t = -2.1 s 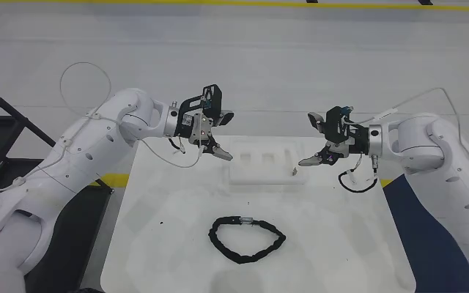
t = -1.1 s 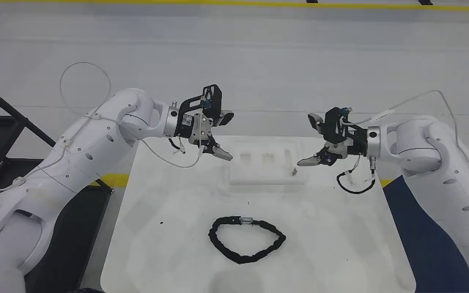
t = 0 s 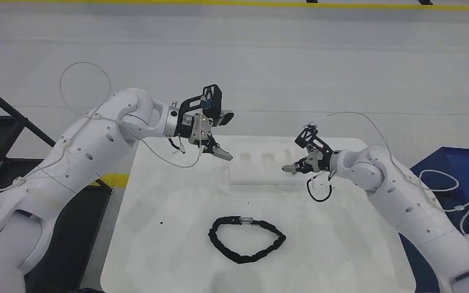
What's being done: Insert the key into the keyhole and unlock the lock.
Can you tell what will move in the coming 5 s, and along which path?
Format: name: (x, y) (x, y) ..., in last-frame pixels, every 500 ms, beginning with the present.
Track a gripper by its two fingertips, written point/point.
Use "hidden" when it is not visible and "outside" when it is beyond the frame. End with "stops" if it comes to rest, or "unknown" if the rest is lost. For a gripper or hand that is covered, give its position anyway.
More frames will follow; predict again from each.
robot's right gripper: (282, 170)/(303, 146) (276, 171)/(301, 161) (276, 171)/(301, 168) (276, 171)/(301, 168) (275, 176)/(304, 169) (281, 173)/(298, 169) (285, 173)/(295, 171) (284, 168)/(295, 166) (286, 173)/(297, 171) (287, 174)/(296, 173) (290, 175)/(294, 175)

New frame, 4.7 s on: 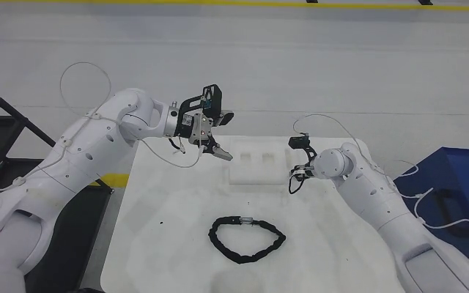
silver key: (295, 171) (295, 171) (297, 166) (281, 172) (289, 177) (296, 174) stops
robot's left gripper: (232, 117)/(231, 162) (232, 117)/(231, 162) (232, 117)/(231, 162) (232, 117)/(231, 162) (232, 117)/(231, 162) (232, 117)/(231, 162) (232, 118)/(233, 162) (235, 160)/(234, 201) (243, 179)/(238, 220) (245, 199)/(236, 238) (245, 199)/(236, 239)
robot's right gripper: (287, 175)/(294, 174) (293, 174)/(294, 174) (294, 169)/(294, 169) (281, 171)/(281, 171) (287, 177)/(287, 177) (298, 171)/(298, 171) stops

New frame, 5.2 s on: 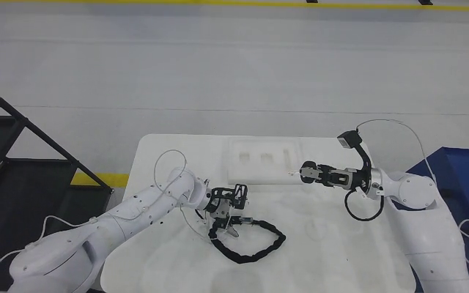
silver key: (298, 173) (298, 173) (298, 173) (297, 174) (294, 179) (292, 198) (302, 195) (305, 193) (313, 188) (317, 187) (313, 191)
black chain lock: (246, 239) (246, 239) (246, 239) (247, 238) (252, 234) (256, 220) (264, 211) (267, 208) (278, 202) (282, 201) (283, 201)
robot's left gripper: (245, 199)/(236, 239) (247, 205)/(238, 245) (248, 210)/(242, 239) (251, 220)/(251, 221) (258, 211)/(258, 212) (271, 202)/(270, 203) (280, 195)/(279, 196) (280, 195)/(279, 196) (294, 191)/(294, 193) (298, 189)/(298, 191) (298, 186)/(298, 188)
robot's right gripper: (298, 171)/(298, 171) (298, 171)/(298, 171) (298, 171)/(298, 171) (298, 171)/(298, 171) (296, 174)/(296, 174) (291, 198)/(291, 197) (303, 193)/(304, 192) (304, 193)/(304, 192) (313, 187)/(314, 187) (318, 185)/(319, 185) (313, 191)/(313, 190)

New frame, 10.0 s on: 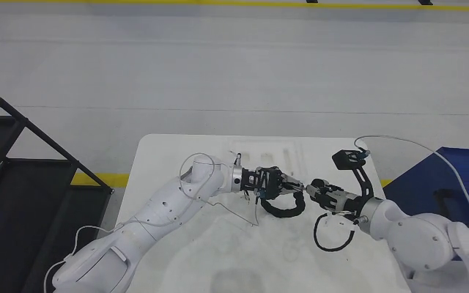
silver key: (306, 188) (303, 186) (302, 188) (295, 179) (296, 179) (297, 179) (299, 181) (301, 185) (302, 185) (301, 193) (299, 207)
black chain lock: (284, 201) (283, 202) (278, 202) (275, 199) (275, 199) (274, 199) (276, 199) (276, 201) (276, 201) (276, 204) (275, 208)
robot's left gripper: (300, 186)/(300, 187) (299, 187)/(299, 189) (292, 189)/(292, 191) (284, 182)/(283, 184) (285, 185)/(285, 187) (289, 183)/(288, 184) (290, 182)/(290, 184) (291, 187)/(291, 188) stops
robot's right gripper: (307, 187)/(308, 187) (296, 180)/(314, 177) (291, 217)/(318, 172) (296, 223)/(313, 172) (300, 220)/(316, 168) (292, 225)/(304, 171) (297, 216)/(306, 162) (301, 203)/(302, 169) (302, 187)/(302, 180) (300, 183)/(300, 182) (298, 191)/(300, 185)

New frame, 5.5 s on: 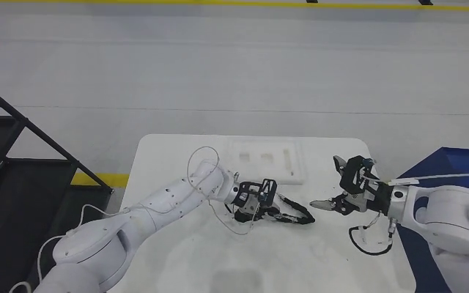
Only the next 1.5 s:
silver key: (297, 220) (295, 226) (294, 232) (292, 237)
robot's left gripper: (278, 216)/(277, 217) (284, 209)/(276, 238) (262, 148)/(257, 189) (240, 99)/(239, 145)
robot's right gripper: (311, 207)/(330, 161) (313, 209)/(331, 163) (312, 196)/(322, 149) (311, 174)/(316, 128)

